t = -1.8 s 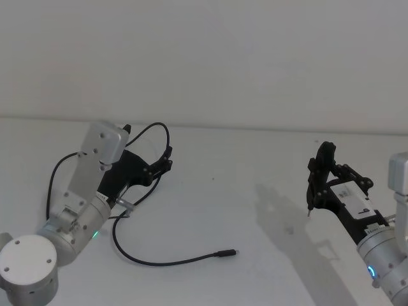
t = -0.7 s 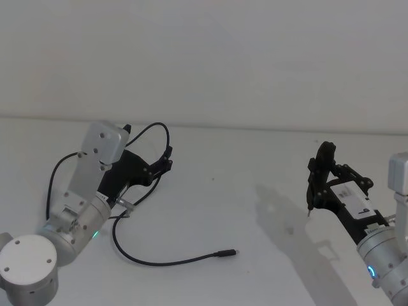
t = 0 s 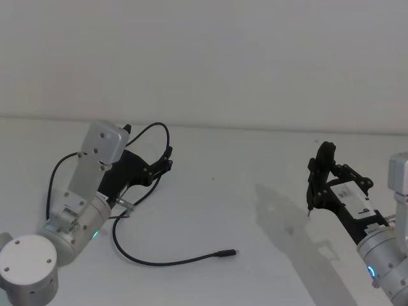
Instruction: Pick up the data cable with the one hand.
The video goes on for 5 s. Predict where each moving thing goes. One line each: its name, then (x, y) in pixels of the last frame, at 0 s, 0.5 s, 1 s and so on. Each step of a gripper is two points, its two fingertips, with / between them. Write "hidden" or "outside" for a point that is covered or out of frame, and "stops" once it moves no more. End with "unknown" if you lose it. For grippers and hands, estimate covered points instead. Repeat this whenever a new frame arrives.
robot's left gripper: (130, 127)/(169, 149) (139, 130)/(177, 156) (151, 141)/(182, 175) (157, 162)/(178, 202) (159, 177)/(175, 218) (165, 189)/(177, 231) (169, 202)/(177, 246) (171, 212)/(179, 257) (173, 220)/(180, 265) (173, 223)/(180, 266) (172, 225)/(180, 266)

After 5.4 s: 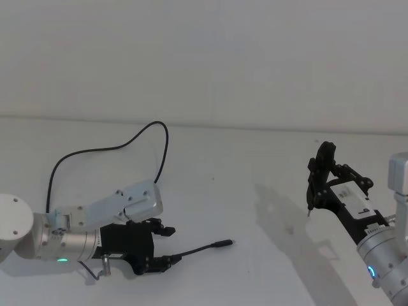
black data cable: (135, 194) (133, 191) (131, 189) (133, 190) (137, 188) (143, 182) (148, 177) (149, 176) stops
black test pen: (319, 175) (319, 175) (319, 175) (319, 175) (321, 164) (322, 148) (319, 140) (311, 142) (302, 146) (294, 150) (292, 151)
robot's left gripper: (174, 232)/(179, 259) (174, 241)/(175, 249) (173, 243)/(174, 246) (176, 245)/(176, 248) (186, 238)/(187, 242) (197, 220)/(198, 223) (207, 207)/(208, 210) (211, 203)/(212, 206) stops
robot's right gripper: (313, 156)/(325, 154) (313, 156)/(325, 154) (313, 156)/(325, 154) (313, 156)/(325, 154) (314, 148)/(326, 145) (317, 127)/(330, 123) (315, 117)/(328, 114) (305, 122)/(317, 119) (295, 126)/(307, 123) (289, 128)/(300, 126) (288, 130)/(299, 128)

